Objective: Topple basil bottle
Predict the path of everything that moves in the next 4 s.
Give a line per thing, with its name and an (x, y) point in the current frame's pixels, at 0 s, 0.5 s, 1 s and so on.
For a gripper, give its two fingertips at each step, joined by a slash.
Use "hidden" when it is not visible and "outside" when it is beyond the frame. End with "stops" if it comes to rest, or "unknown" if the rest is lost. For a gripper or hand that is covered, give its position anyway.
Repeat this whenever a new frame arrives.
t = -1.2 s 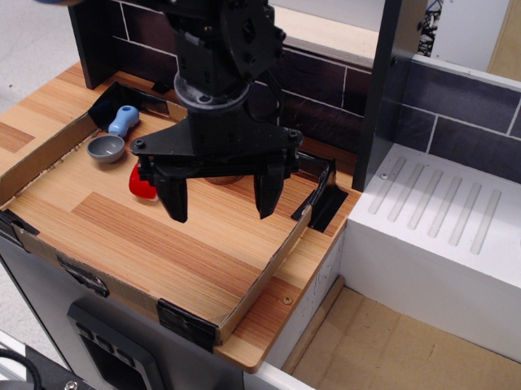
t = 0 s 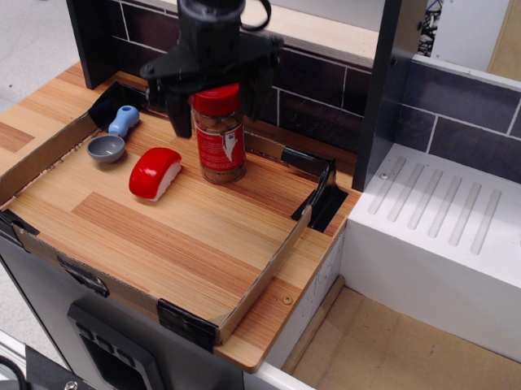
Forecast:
basil bottle with red cap: (220, 128) (220, 128) (220, 128) (219, 128) (218, 129) (225, 141) (239, 160) (237, 179) (242, 191)
black robot gripper: (184, 136)/(256, 119) (190, 124)/(255, 103) (195, 112)/(254, 88) (193, 110)/(248, 87) (191, 112)/(245, 89) (202, 141)/(262, 121) (223, 188)/(289, 171) (219, 219)/(286, 203) (222, 233)/(293, 216)

